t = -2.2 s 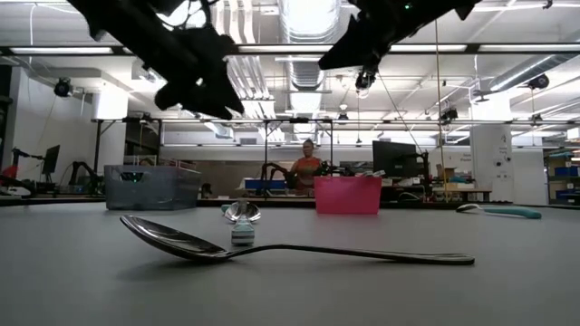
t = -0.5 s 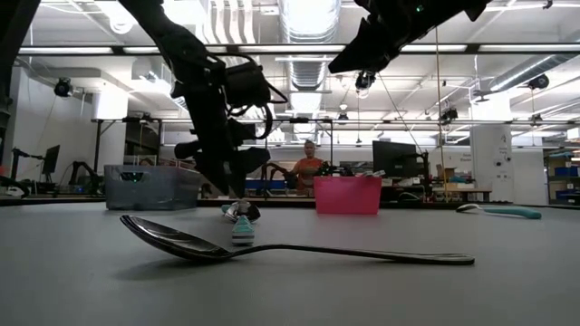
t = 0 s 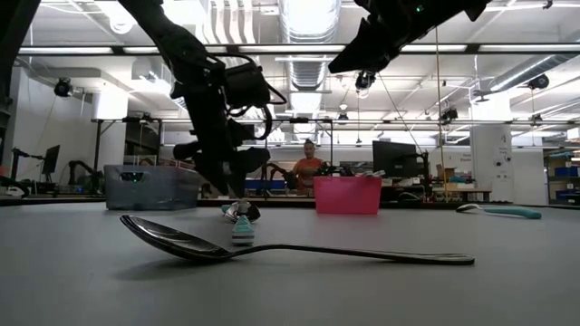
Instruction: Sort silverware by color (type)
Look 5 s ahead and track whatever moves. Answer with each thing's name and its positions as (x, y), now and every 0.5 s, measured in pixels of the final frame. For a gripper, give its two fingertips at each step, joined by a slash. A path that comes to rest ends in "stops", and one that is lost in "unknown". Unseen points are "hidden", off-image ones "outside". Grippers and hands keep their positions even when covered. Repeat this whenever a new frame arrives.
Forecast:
teal-handled spoon: (233, 210) (233, 210) (232, 210) (232, 209) (231, 209) (231, 208) (232, 198) (230, 165) (208, 124) (156, 74) (113, 33)
robot's left gripper: (226, 192)/(239, 194) (226, 192)/(238, 195) (226, 204)/(239, 208) (226, 204)/(239, 208) (228, 205)/(237, 207) (232, 206)/(234, 207) (235, 198)/(237, 199) (235, 165)/(237, 165) (226, 125)/(228, 124) (167, 76)/(169, 72) outside

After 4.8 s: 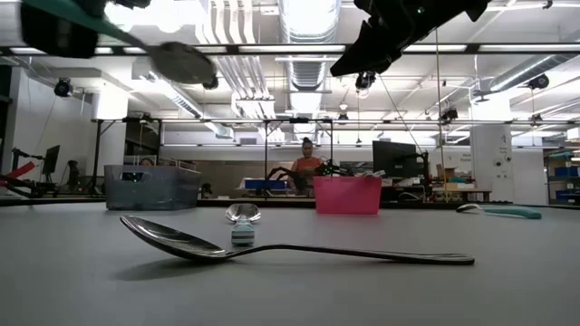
robot's left gripper: (95, 29)/(96, 23) outside outside outside outside outside outside outside outside outside outside

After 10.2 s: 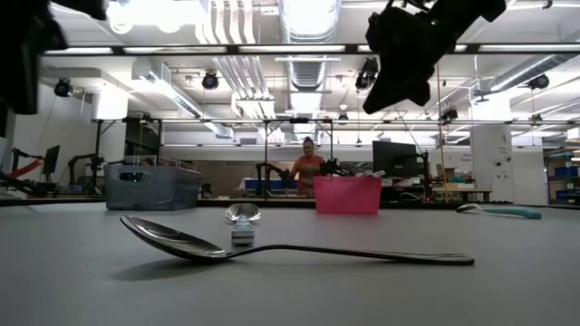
plain metal spoon: (288, 246) (288, 246) (288, 246) (288, 246) (288, 246) (288, 246) (288, 246) (288, 246) (288, 230) (285, 146) (283, 62)
robot's left gripper: (26, 111)/(22, 111) (112, 108)/(110, 109) (164, 77)/(161, 76) (214, 76)/(213, 75) (230, 44)/(229, 41) (203, 40)/(200, 36) (186, 12)/(182, 6) (191, 14)/(188, 8) (193, 18)/(189, 13) (193, 16)/(190, 10) (196, 8)/(193, 2)
robot's right gripper: (363, 109)/(364, 111) (390, 120)/(391, 123) (417, 115)/(419, 119) (367, 91)/(369, 95) (296, 38)/(297, 42) (284, 33)/(284, 38) (277, 148)/(281, 149) (267, 236)/(281, 213) (269, 277)/(274, 266) (259, 246)/(259, 246) (254, 65)/(254, 65)

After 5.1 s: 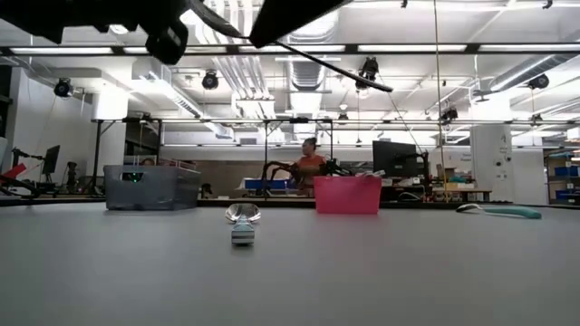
plain metal spoon: (283, 45) (295, 42) (307, 38) (311, 37) (309, 38) (307, 37) (291, 38) (275, 35) (271, 22) (272, 17) (266, 15)
robot's left gripper: outside outside outside (283, 18)/(287, 7) (293, 21)/(300, 10) (295, 23)/(295, 22) (293, 20)/(293, 20) (266, 18)/(266, 18) outside outside outside
robot's right gripper: (258, 45)/(258, 45) (315, 21)/(315, 21) (304, 28)/(304, 28) (300, 15)/(300, 15) (298, 29)/(298, 29) (298, 30)/(299, 30) (295, 29)/(302, 29) (296, 16)/(301, 22) (291, 50)/(294, 55) (274, 45)/(276, 51) (272, 54)/(272, 54)

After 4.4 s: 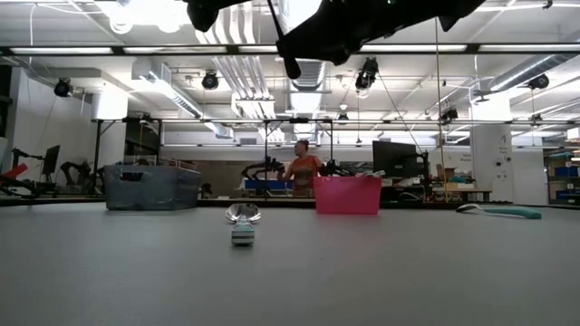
plain metal spoon: (274, 17) (267, 15) (261, 13) (258, 37) (265, 128) (272, 212) (271, 218) (271, 218) (271, 218) (275, 154) (281, 74)
spoon with teal and white striped handle: (243, 225) (243, 225) (243, 225) (243, 225) (256, 221) (275, 218) (276, 224) (273, 224) stops
robot's left gripper: outside outside outside outside outside (240, 55)/(240, 55) (226, 77)/(226, 77) (215, 63)/(215, 63) (210, 52)/(210, 52) (207, 61)/(207, 61) outside
robot's right gripper: (276, 45)/(278, 51) (272, 55)/(272, 55) (268, 40)/(268, 40) (268, 36)/(268, 36) (272, 52)/(272, 53) (296, 105)/(296, 105) (300, 137)/(301, 140) (278, 210)/(282, 207) (275, 234)/(277, 233) (276, 195)/(276, 195) (277, 90)/(277, 90)

